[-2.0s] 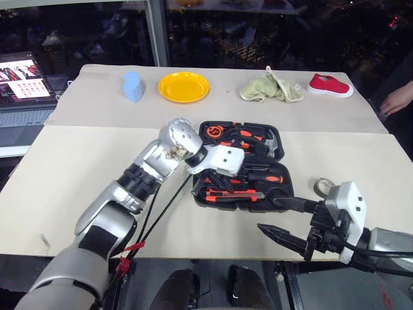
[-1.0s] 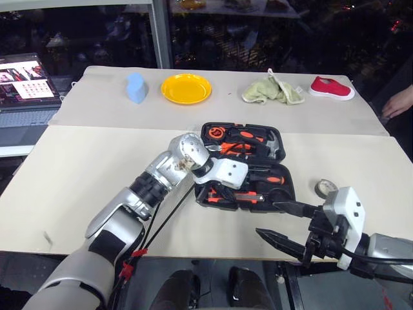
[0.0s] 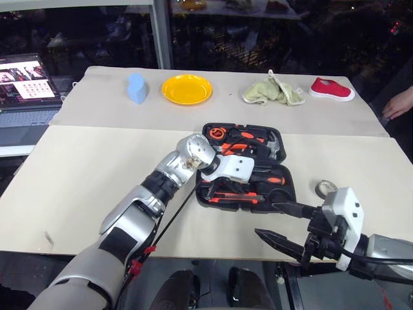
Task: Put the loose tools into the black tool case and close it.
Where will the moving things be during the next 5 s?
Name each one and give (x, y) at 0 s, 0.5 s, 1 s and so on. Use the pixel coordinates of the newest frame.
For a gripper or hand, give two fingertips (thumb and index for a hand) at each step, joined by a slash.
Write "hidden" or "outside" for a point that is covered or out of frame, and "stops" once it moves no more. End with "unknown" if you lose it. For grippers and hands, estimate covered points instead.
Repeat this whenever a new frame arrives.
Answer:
roll of black tape: (327, 190) (325, 189) (325, 189) (321, 187) (318, 187) (303, 184) (281, 190) (278, 196) stops
left gripper: (243, 194)/(245, 192) (240, 198)/(242, 196) (183, 185)/(182, 159) (182, 194)/(179, 166) (189, 193)/(186, 162) (192, 194)/(190, 162) (195, 194)/(194, 163) (195, 194)/(193, 161) (191, 191)/(189, 163) (179, 178)/(176, 171) (189, 175)/(188, 172)
right gripper: (254, 229)/(272, 205) (258, 225)/(274, 202) (376, 231)/(404, 220) (355, 209)/(378, 193) (311, 198)/(327, 183) (293, 194)/(304, 184) (270, 200)/(276, 193) (267, 205)/(273, 196) (271, 206)/(281, 185) (305, 176)/(313, 173) (287, 180)/(289, 177)
human hand: (383, 112)/(384, 117) (381, 110)/(381, 116) (381, 109)/(381, 115) (377, 107)/(378, 113) (381, 106)/(381, 111) (378, 105)/(380, 110) (378, 105)/(379, 110) (376, 104)/(378, 110) (382, 104)/(384, 111) (407, 103)/(408, 115) outside

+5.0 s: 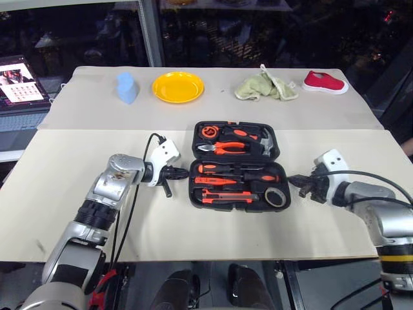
black tool case: (238, 168) (237, 177) (235, 188) (234, 190) (234, 190) (234, 190) (234, 188) (238, 179) (247, 155) (240, 169) (232, 192)
roll of black tape: (276, 197) (276, 208) (276, 221) (276, 224) (276, 224) (276, 224) (274, 224) (278, 216) (284, 198) (270, 213) (257, 221)
orange utility knife: (230, 197) (228, 208) (225, 223) (225, 225) (225, 225) (225, 225) (223, 223) (228, 216) (235, 197) (222, 203) (210, 206)
left gripper: (189, 175)/(188, 172) (186, 188)/(185, 184) (182, 204)/(181, 200) (179, 186)/(173, 179) (186, 171)/(186, 167) (189, 166)/(188, 163) (190, 163)/(189, 160) (191, 158)/(190, 155) (200, 140)/(198, 136) (196, 148)/(192, 143) (185, 159)/(178, 152)
right gripper: (287, 180)/(289, 177) (286, 192)/(288, 188) (287, 207)/(289, 204) (288, 189)/(298, 181) (279, 170)/(289, 165) (272, 170)/(276, 166) (271, 168)/(273, 165) (276, 160)/(278, 158) (289, 142)/(291, 139) (285, 165)/(290, 163) (276, 199)/(286, 197)
human hand: outside outside outside outside outside (367, 88)/(367, 95) (365, 95)/(366, 102) (366, 96)/(367, 102) (366, 94)/(368, 100) (359, 95)/(360, 101) (353, 98)/(354, 104)

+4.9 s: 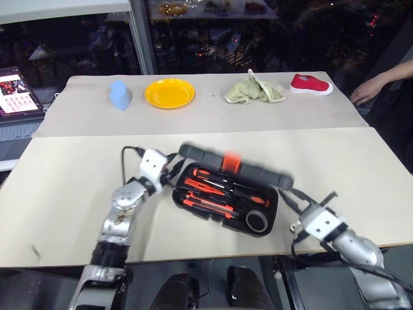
black tool case: (230, 191) (236, 197) (241, 200) (248, 195) (256, 189) (252, 190) (252, 191) (251, 191) (250, 191) stops
left gripper: (185, 159)/(177, 153) (186, 158)/(181, 149) (197, 156)/(195, 149) (216, 153)/(215, 148) (236, 150)/(236, 147) (264, 190)/(265, 187) (266, 194)/(268, 191) (265, 192)/(267, 189) (264, 189)/(266, 187) stops
right gripper: (278, 189)/(289, 188) (269, 238)/(276, 235) (264, 262)/(266, 259) (278, 252)/(280, 250) (292, 243)/(294, 241) (294, 236)/(296, 234) (285, 225)/(287, 223) (276, 225)/(278, 223) (266, 228)/(268, 225) (263, 223)/(266, 220) (265, 216)/(268, 214)
human hand: (351, 98)/(352, 103) (363, 101)/(365, 107) (371, 101)/(372, 107) (371, 102)/(372, 108) (371, 103)/(372, 109) (364, 107)/(367, 113) (364, 108)/(366, 114) (364, 107)/(366, 113) (363, 107)/(365, 112) (361, 103)/(362, 110) (361, 103)/(363, 109)

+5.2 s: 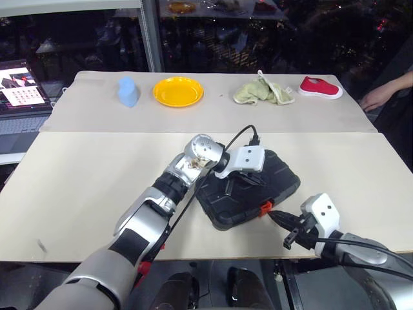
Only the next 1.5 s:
left gripper: (264, 186)/(266, 183) (264, 185)/(266, 182) (259, 183)/(261, 178) (241, 185)/(244, 171)
right gripper: (267, 213)/(270, 211) (265, 214)/(268, 211) (261, 216)/(264, 212) (279, 225)/(286, 218)
human hand: (360, 103)/(362, 109) (357, 101)/(359, 107) (364, 110)/(366, 117) (392, 145)/(396, 155)

